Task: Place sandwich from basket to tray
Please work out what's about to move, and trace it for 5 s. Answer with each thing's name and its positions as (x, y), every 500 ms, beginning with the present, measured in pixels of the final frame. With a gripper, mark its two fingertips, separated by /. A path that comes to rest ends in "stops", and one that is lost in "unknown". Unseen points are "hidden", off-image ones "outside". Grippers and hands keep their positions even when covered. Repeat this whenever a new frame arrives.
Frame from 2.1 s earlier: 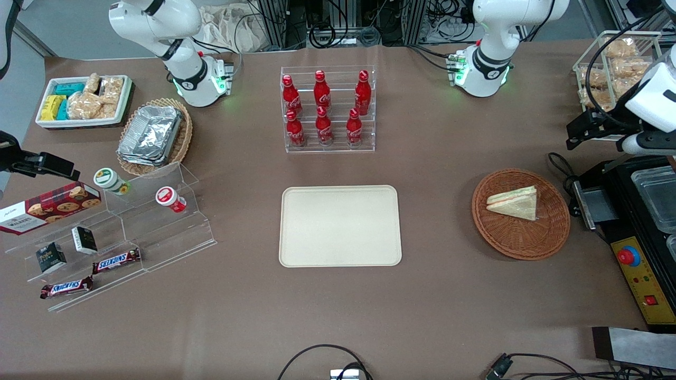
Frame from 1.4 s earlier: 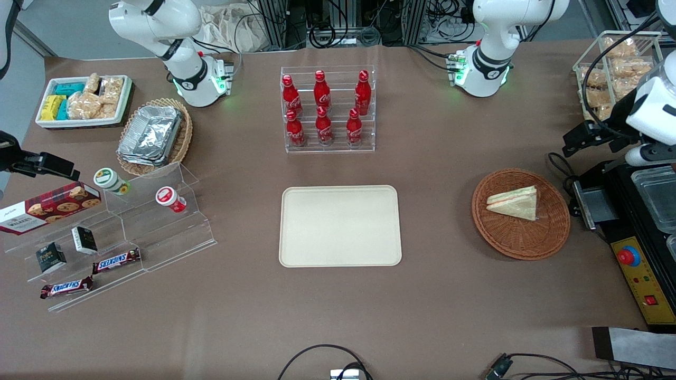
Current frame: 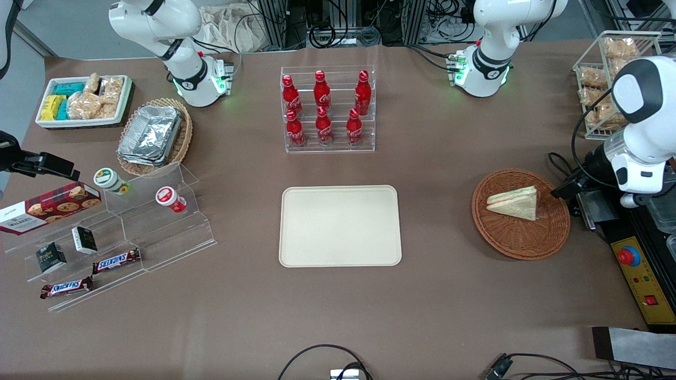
triangular sandwich: (515, 203) (515, 203) (515, 203) (515, 203) (515, 203) (515, 203) (514, 205) (515, 205) (515, 199) (496, 195) (462, 193)
gripper: (554, 194)/(574, 174) (551, 198)/(563, 174) (547, 207)/(555, 181) (539, 212)/(544, 187) (532, 210)/(536, 186) (523, 212)/(526, 188) (518, 207)/(520, 196) (521, 203)/(523, 199) (526, 192)/(529, 188) (501, 192)/(505, 189) (468, 188)/(474, 186)

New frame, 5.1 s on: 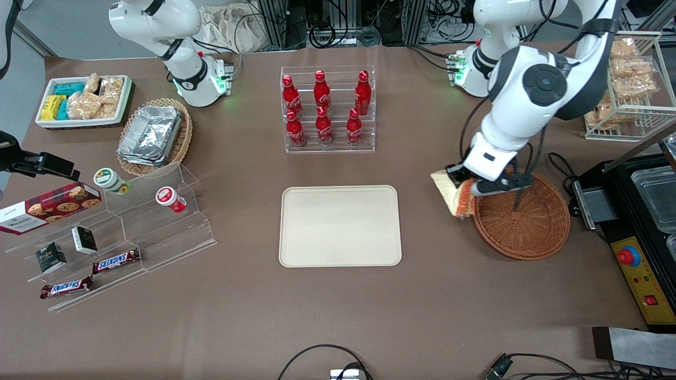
triangular sandwich: (454, 192) (424, 196) (402, 200) (391, 204) (381, 208) (375, 211) stops
gripper: (458, 186)/(463, 185) (424, 184)/(430, 184) (398, 190)/(404, 190) (382, 198)/(387, 198) (378, 200)/(383, 200) (372, 205)/(377, 205) (373, 207)/(378, 207) (366, 210)/(378, 211) (365, 212)/(385, 213) (364, 219)/(391, 219) (373, 227)/(405, 223)

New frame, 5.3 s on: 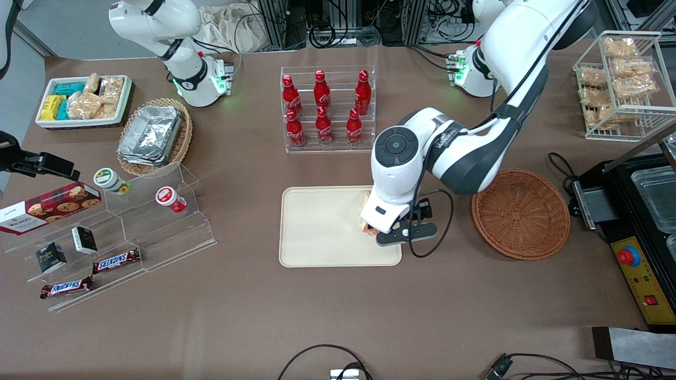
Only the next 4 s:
gripper: (382, 229)/(416, 223) (402, 237)/(437, 227) (423, 242)/(458, 229) (449, 234)/(486, 223) (486, 217)/(526, 209) (525, 199)/(568, 193) (560, 188)/(604, 183) (571, 174)/(616, 169) (569, 155)/(614, 151)

